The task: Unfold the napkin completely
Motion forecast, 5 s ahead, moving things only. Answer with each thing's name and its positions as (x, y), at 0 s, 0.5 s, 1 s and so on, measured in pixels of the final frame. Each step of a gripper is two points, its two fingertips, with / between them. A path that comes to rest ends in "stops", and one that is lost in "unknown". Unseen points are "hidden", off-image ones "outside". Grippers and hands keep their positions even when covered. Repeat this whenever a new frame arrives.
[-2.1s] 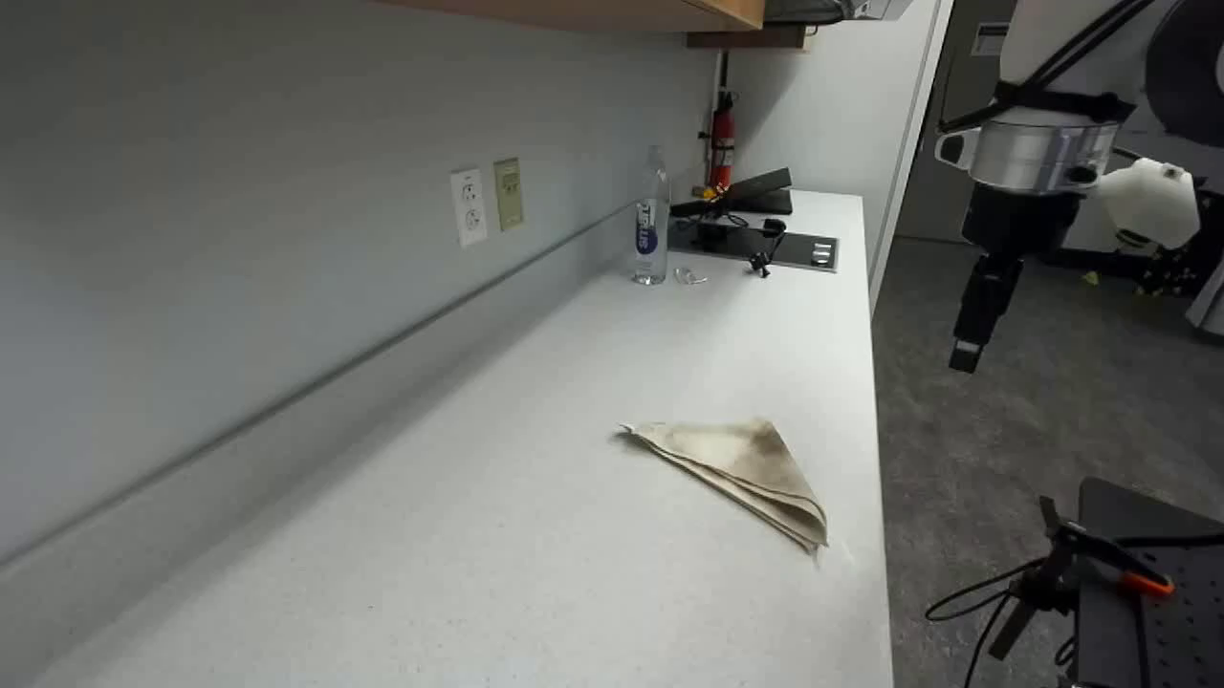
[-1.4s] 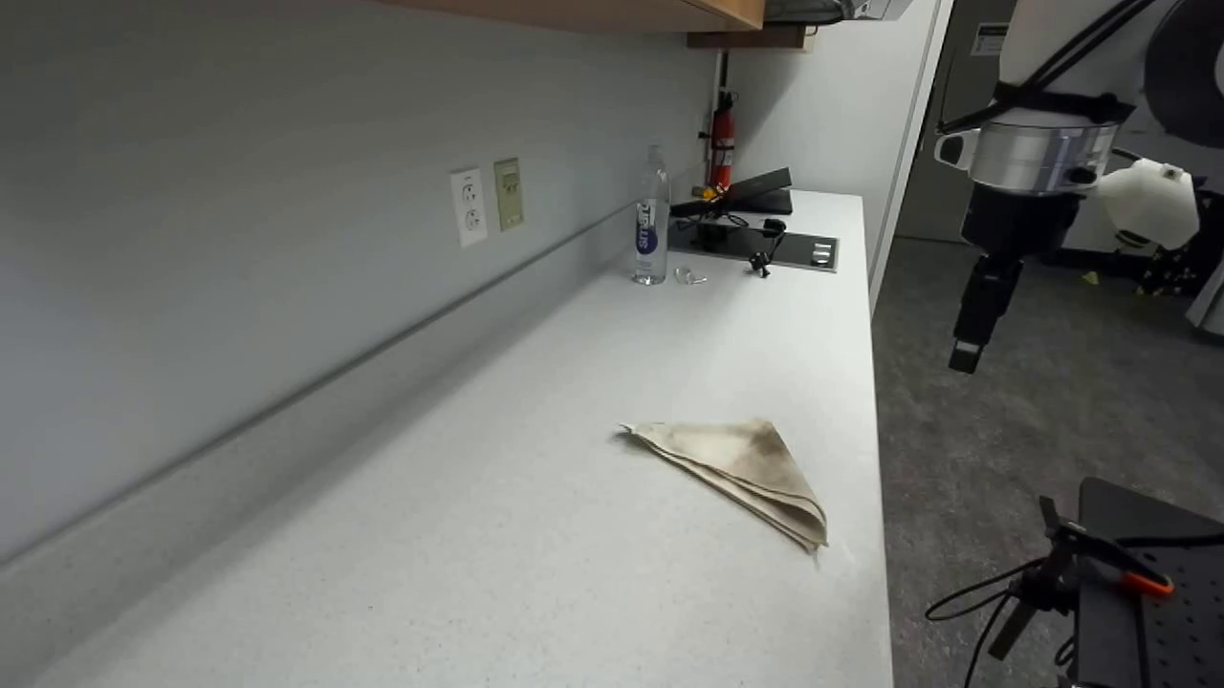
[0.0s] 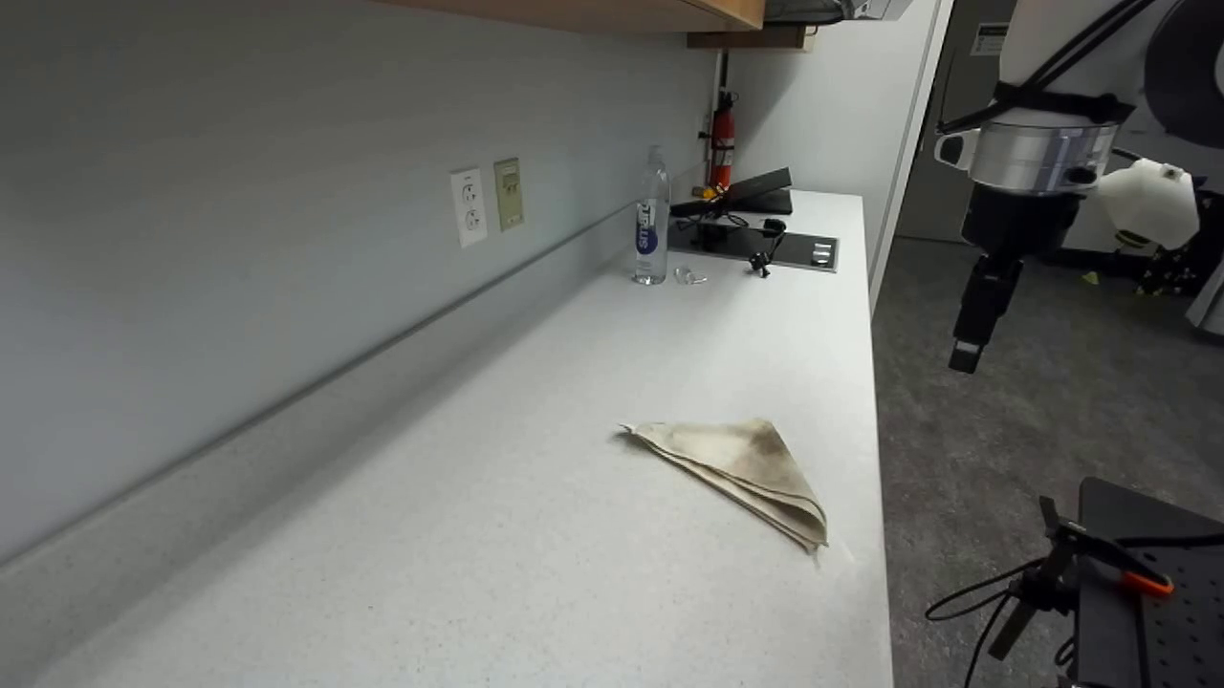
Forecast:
gripper: (979, 327)/(962, 365) (979, 327)/(962, 365) (979, 327)/(962, 365) (979, 327)/(962, 365) (979, 327)/(962, 365) (979, 327)/(962, 365) (979, 327)/(962, 365) (979, 327)/(962, 365) (979, 327)/(962, 365) (976, 329)/(960, 368) (941, 325)/(927, 365)

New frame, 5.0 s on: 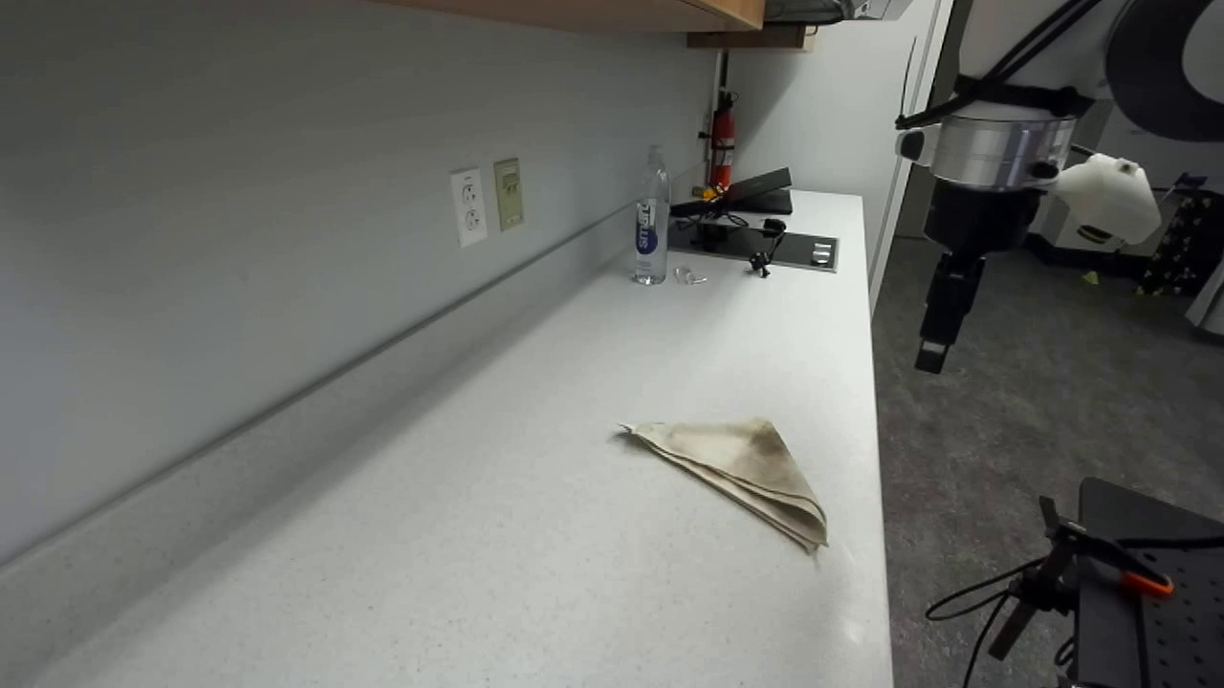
gripper: (941, 325)/(927, 365) (854, 329)/(841, 372) (776, 348)/(766, 396) (765, 350)/(756, 398) (761, 361)/(748, 412) (716, 381)/(699, 434) (678, 387)/(660, 437) (663, 401)/(648, 443) (664, 417)/(650, 453) (661, 433)/(652, 457) (653, 442)/(652, 443)

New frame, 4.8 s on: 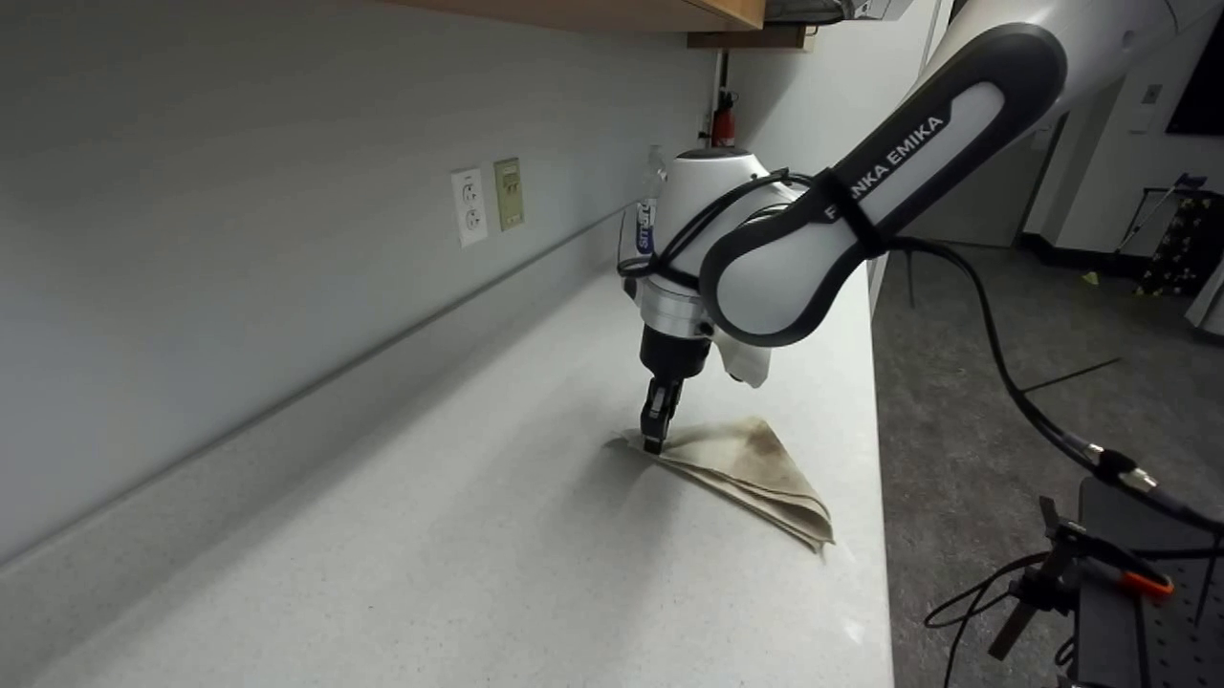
beige cloth napkin: (746, 470) (735, 467) (733, 462) (740, 462) (758, 463) (781, 464) stops
gripper: (657, 441)/(654, 450) (646, 428)/(646, 429) (669, 385)/(669, 386) (746, 399)/(746, 400) (835, 396)/(835, 397) (887, 387)/(886, 394) (890, 363)/(884, 404) (844, 368)/(837, 427) (841, 405)/(841, 468) (855, 424)/(861, 489) (856, 422)/(864, 487)

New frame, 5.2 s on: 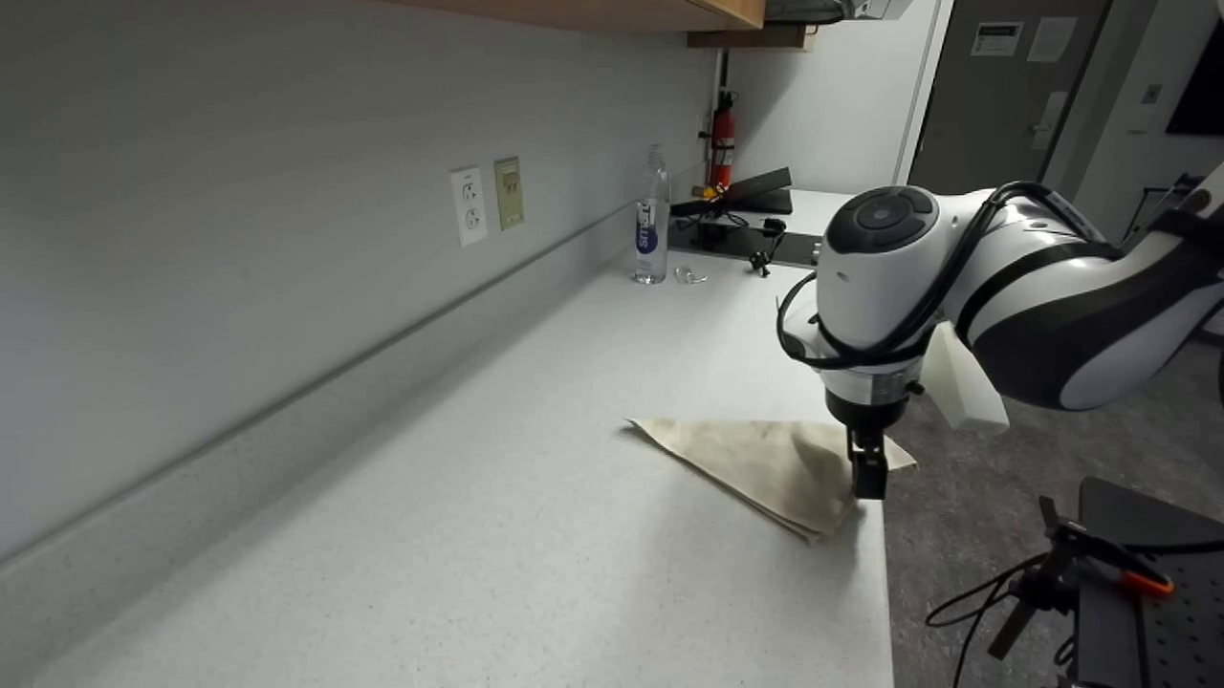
beige cloth napkin: (788, 464) (788, 464) (787, 464) (785, 459) (784, 450) (783, 442) stops
gripper: (853, 424)/(862, 489) (829, 405)/(833, 469) (810, 399)/(810, 452) (806, 420)/(805, 435) (807, 394)/(807, 395) (820, 368)/(819, 370) (823, 369)/(822, 371) (822, 348)/(810, 362) (827, 314)/(789, 351) (776, 331)/(728, 371) (751, 394)/(730, 414)

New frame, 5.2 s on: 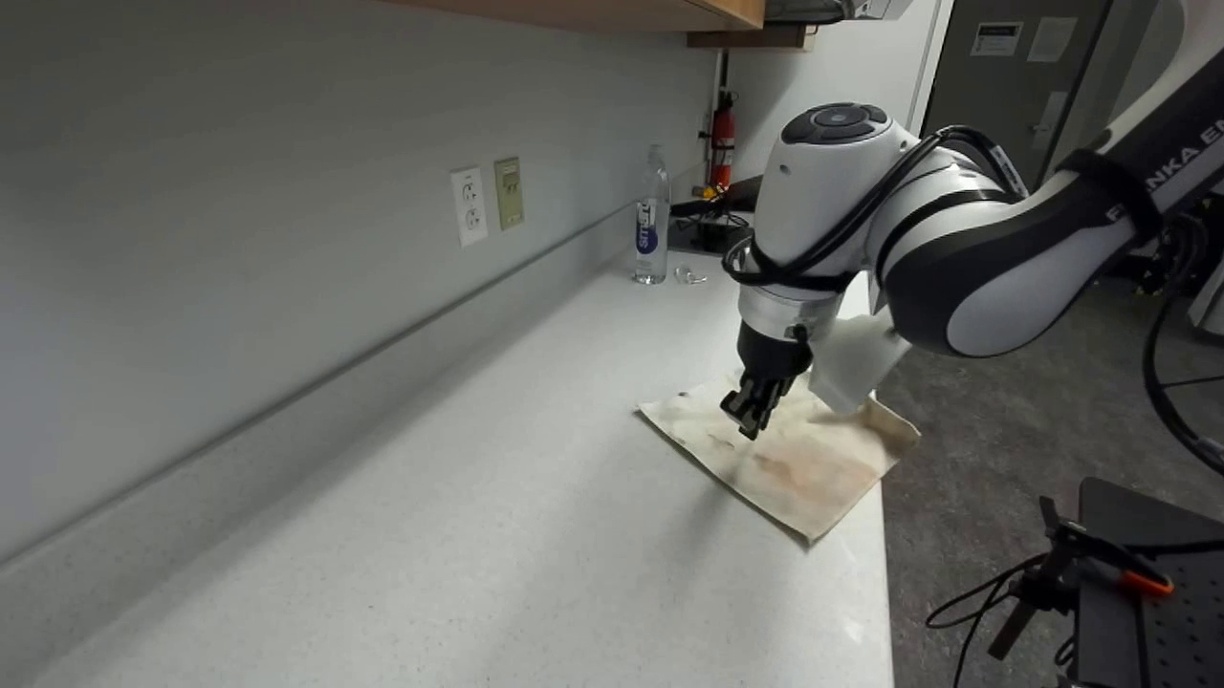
beige cloth napkin: (784, 438) (784, 438) (784, 438) (784, 438) (784, 438) (783, 439) (767, 449) (760, 456) (747, 454) (732, 450) (714, 452)
gripper: (756, 422)/(746, 432) (781, 458)/(780, 459) (796, 479)/(796, 479) (801, 497)/(801, 498) (800, 508)/(800, 508) (796, 517)/(795, 518) (749, 525)/(749, 525) (686, 513)/(685, 513) (641, 483)/(640, 483) (609, 461)/(609, 461) (573, 479)/(573, 480)

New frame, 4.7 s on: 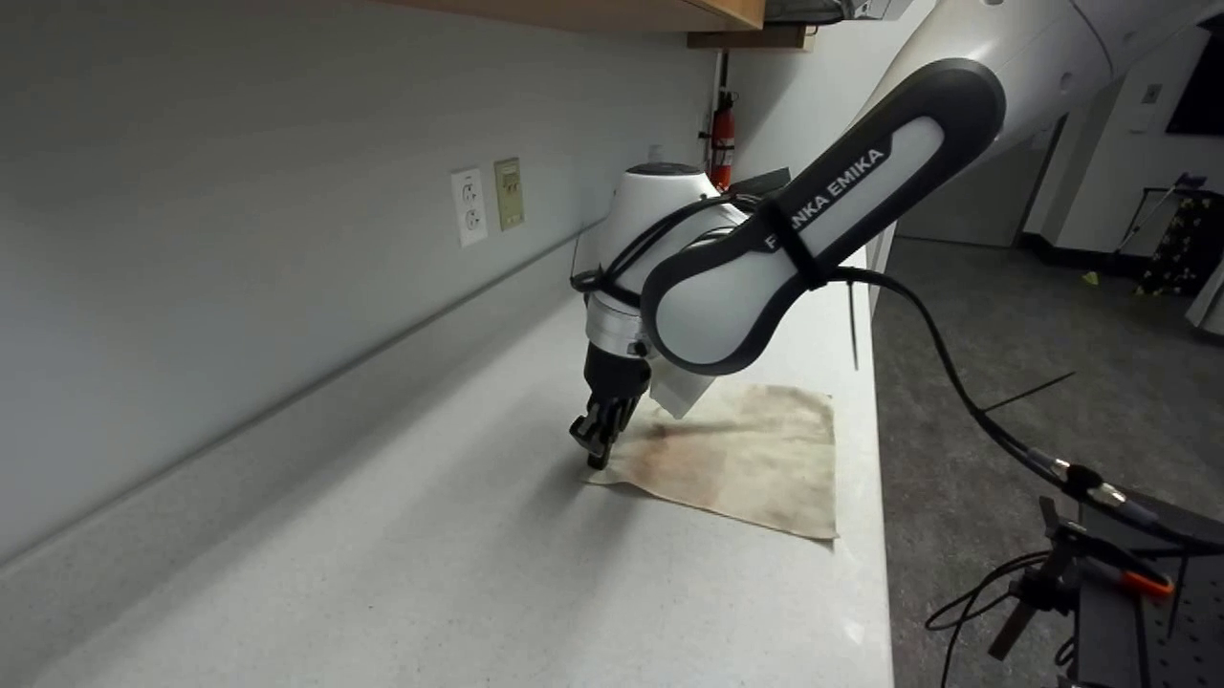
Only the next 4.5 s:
beige cloth napkin: (727, 449) (707, 454) (687, 458) stops
gripper: (599, 463)/(598, 464) (564, 486)/(564, 486) (560, 478)/(559, 479) (604, 457)/(604, 457) (675, 438)/(674, 438) (721, 365)/(719, 368) (742, 295)/(720, 327) (754, 268)/(720, 315) (765, 288)/(733, 339) (765, 288)/(733, 338)

